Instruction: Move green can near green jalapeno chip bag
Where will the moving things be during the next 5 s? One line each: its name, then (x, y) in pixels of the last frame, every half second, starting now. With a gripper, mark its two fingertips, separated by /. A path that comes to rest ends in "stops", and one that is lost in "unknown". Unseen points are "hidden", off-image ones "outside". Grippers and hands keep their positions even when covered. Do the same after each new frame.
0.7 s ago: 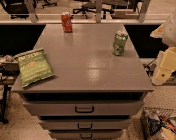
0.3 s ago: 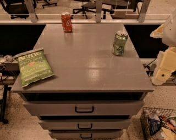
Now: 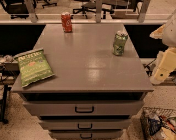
green soda can: (120, 43) (120, 43) (120, 43) (120, 43) (120, 43) (120, 43) (120, 43) (121, 39) (123, 35) (122, 35) (114, 35)
robot gripper: (154, 82)/(150, 36) (143, 71)/(145, 30) (135, 63)/(141, 28) (129, 58)/(138, 27) (123, 52)/(136, 27) (118, 51)/(129, 29) (113, 50)/(123, 32) (114, 43)/(124, 30) (115, 37)/(125, 27) (114, 37)/(124, 27) (106, 36)/(116, 27)

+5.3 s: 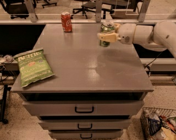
green soda can: (107, 34) (87, 37) (69, 41) (59, 45) (54, 49) (53, 51) (51, 52) (53, 52) stops
robot gripper: (98, 36)/(108, 26) (79, 39)/(87, 29) (61, 43)/(68, 32) (51, 48)/(59, 35) (46, 51)/(54, 39) (44, 54)/(52, 41) (42, 55)/(49, 42) (46, 56)/(55, 40) (51, 58)/(62, 36) (66, 51)/(78, 27) (85, 43)/(99, 17)

